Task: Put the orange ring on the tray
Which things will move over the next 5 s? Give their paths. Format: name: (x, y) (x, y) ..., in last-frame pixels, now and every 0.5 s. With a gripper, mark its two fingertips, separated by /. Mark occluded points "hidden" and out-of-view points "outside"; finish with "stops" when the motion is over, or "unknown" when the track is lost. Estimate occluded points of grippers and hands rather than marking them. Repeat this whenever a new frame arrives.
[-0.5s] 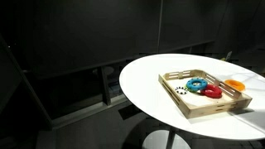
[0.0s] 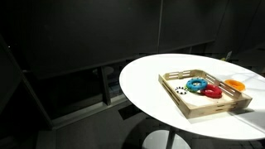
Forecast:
black robot gripper: outside outside outside outside (252, 49)/(263, 47) (251, 51)/(263, 49) (249, 57)/(261, 55) (245, 72)/(256, 69) (242, 82)/(251, 79) (235, 83)/(243, 78) (234, 84)/(241, 79)

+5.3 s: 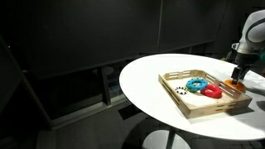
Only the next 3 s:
orange ring: (235, 86) (234, 85) (230, 77) (225, 68) (218, 64) (213, 71) (210, 78)
black robot gripper: (234, 86)/(241, 80) (235, 85)/(237, 82) (230, 76)/(233, 74) (225, 67)/(228, 65) (218, 64)/(221, 61) (214, 67)/(217, 64) (218, 66)/(224, 62)

